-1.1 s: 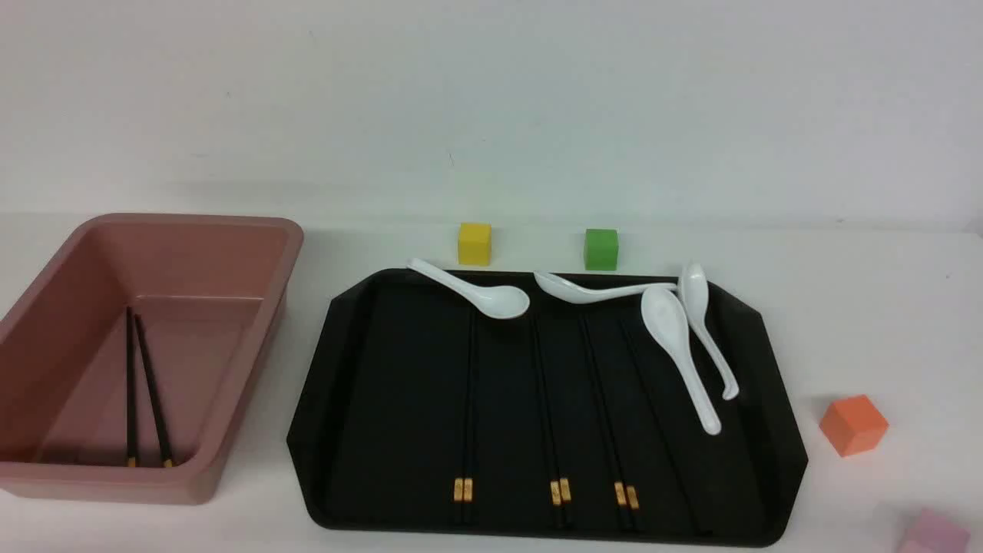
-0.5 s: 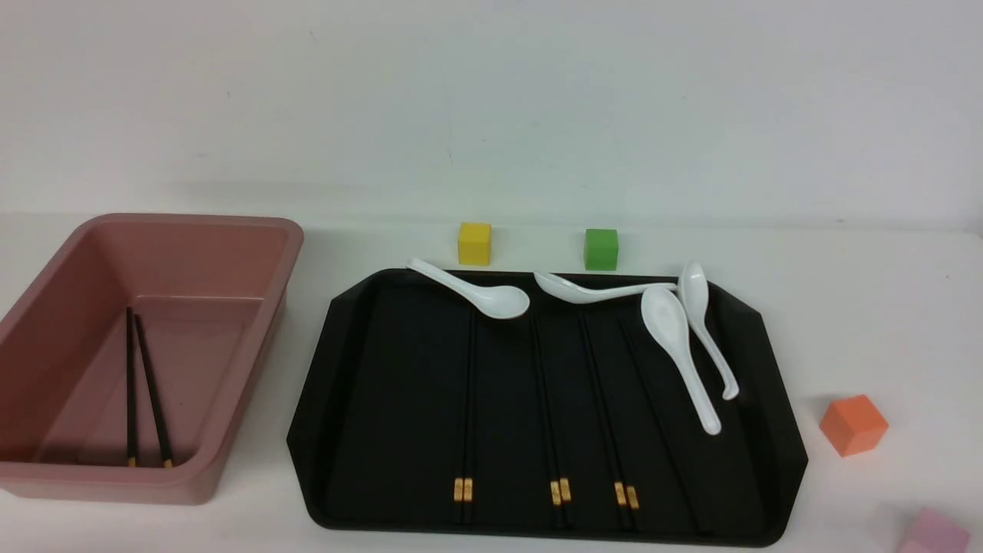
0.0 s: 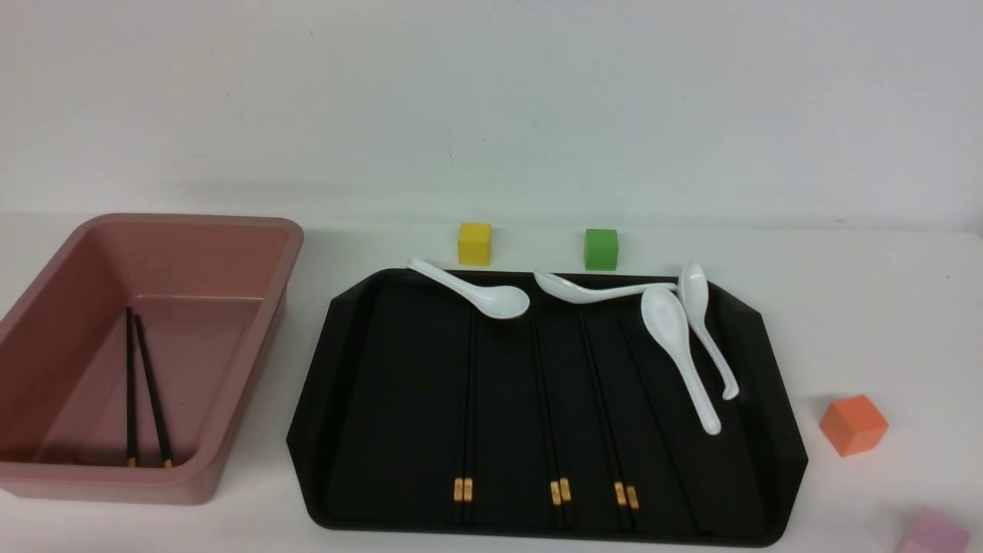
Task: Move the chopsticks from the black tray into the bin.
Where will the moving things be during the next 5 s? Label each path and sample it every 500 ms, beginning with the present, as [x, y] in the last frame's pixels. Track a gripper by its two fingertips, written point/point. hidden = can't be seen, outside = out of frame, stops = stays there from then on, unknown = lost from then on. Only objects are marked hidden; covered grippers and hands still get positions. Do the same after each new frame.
black gold-banded chopstick: [465, 416] [465, 416] [465, 416] [465, 416] [465, 416] [465, 416] [467, 418] [448, 360] [202, 292] [114, 339] [120, 387]
black gold-banded chopstick: [472, 416] [472, 416] [472, 416] [472, 416] [472, 416] [472, 416] [476, 418] [458, 360] [211, 291] [122, 337] [131, 385]
black gold-banded chopstick: [131, 392] [131, 392] [131, 392] [131, 392] [131, 392] hidden hidden [131, 392] [131, 392] [142, 393] [158, 393]
black gold-banded chopstick: [154, 395] [154, 395] [154, 395] [154, 395] [154, 395] hidden hidden [154, 395] [154, 395] [167, 392] [189, 387]
robot's left gripper: outside outside [164, 488]/[164, 488] [314, 466]/[314, 466] [416, 465]/[459, 469] [445, 416]/[490, 419] [456, 436]/[491, 438] [453, 375]/[468, 376] [185, 255]/[202, 251] [105, 321]/[125, 313] [87, 268]/[99, 265]

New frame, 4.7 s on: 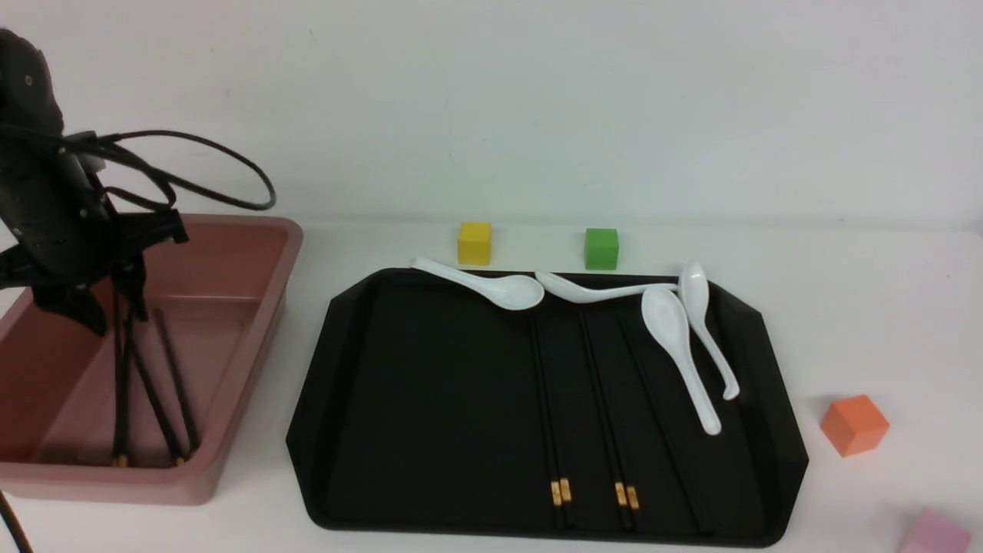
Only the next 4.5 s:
black gold-banded chopstick: [178, 389] [199, 385] stops
robot's left gripper: [102, 322]/[139, 310] [87, 248]/[87, 248] [79, 363]/[79, 363] outside [5, 541]/[5, 541] outside stops

